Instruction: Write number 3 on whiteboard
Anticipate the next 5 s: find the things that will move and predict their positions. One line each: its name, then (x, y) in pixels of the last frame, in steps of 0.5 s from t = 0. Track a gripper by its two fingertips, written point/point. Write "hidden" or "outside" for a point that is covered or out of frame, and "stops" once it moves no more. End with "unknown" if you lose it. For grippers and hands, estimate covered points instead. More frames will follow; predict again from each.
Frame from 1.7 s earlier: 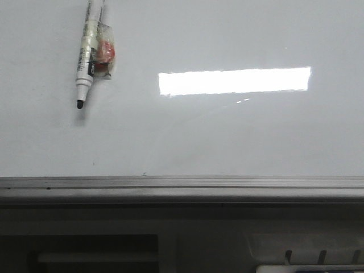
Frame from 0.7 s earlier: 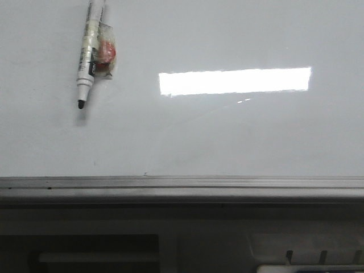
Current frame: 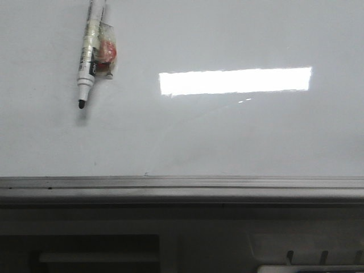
white marker with taped red magnet: (92, 47) (92, 47) (92, 47) (92, 47) (93, 28) (85, 5) (48, 12) (48, 14) (44, 21) (52, 5) (146, 5)
black robot gripper: outside outside (67, 60)/(36, 73) (92, 71)/(62, 84) (95, 68)/(87, 64) (67, 62)/(91, 34) (26, 93)/(64, 61) (26, 94)/(63, 63) (6, 104)/(44, 78) outside outside

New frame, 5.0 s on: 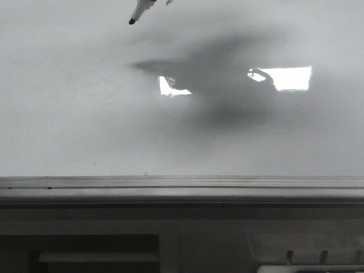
white marker with taped red magnet: (146, 5) (169, 5) (183, 5) (220, 7) (241, 10) (242, 15) (262, 16) hidden hidden hidden hidden

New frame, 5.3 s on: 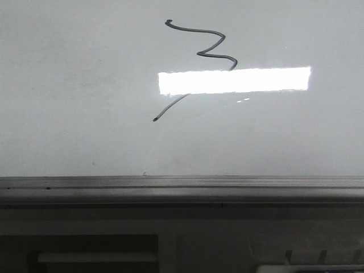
white marker with taped red magnet: hidden hidden hidden hidden (76, 5) (100, 21) (124, 36) (120, 28) (110, 21) (108, 25) (107, 29)
black robot gripper: outside outside outside outside (114, 1)/(98, 9) (127, 41)/(110, 48) (140, 79)/(123, 86) (135, 71)/(119, 79) (125, 61)/(109, 70) outside outside

